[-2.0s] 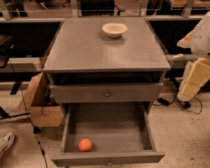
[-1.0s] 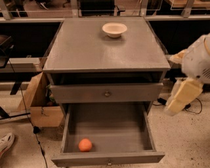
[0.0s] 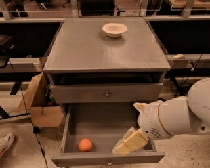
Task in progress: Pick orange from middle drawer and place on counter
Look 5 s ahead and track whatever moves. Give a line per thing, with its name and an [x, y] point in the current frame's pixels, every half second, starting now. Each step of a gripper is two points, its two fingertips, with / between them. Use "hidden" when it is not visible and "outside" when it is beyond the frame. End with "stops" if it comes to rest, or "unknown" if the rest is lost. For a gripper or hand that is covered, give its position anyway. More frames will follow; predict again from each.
robot gripper: [115, 153]/[134, 105] [112, 152]/[133, 104] [101, 154]/[121, 109] [86, 156]/[104, 116] [81, 157]/[99, 119] [82, 156]/[101, 120] [89, 148]/[109, 116] [94, 142]/[111, 113] [99, 137]/[113, 111] [96, 138]/[102, 112] [94, 140]/[97, 114]

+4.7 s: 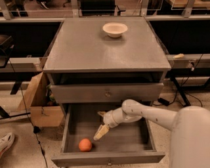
orange: [85, 145] [85, 145] [85, 145] [85, 145] [85, 145] [85, 144] [85, 142] [85, 142] [86, 138] [87, 135] [83, 122]
robot gripper: [95, 139]/[98, 113] [94, 141]/[96, 115] [92, 144]/[95, 117] [89, 148]/[93, 120] [86, 151]/[92, 122] [82, 151]/[88, 127] [80, 151]/[86, 131] [80, 150]/[84, 134] [81, 146]/[84, 131] [83, 143]/[85, 127] [79, 132]/[82, 114]

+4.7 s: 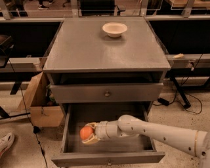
orange: [87, 133] [82, 116] [76, 100] [72, 80] [69, 66] [70, 59] [89, 52] [101, 51] [109, 48] [114, 44] [116, 43]
robot gripper: [83, 142]/[85, 126] [78, 126]/[81, 108] [72, 111]/[76, 91] [68, 92]/[72, 70] [65, 78]/[69, 55] [66, 72]/[70, 48] [85, 64]/[90, 42] [96, 61]/[103, 43] [103, 57]/[112, 40] [108, 53]/[117, 37] [110, 52]/[120, 36]

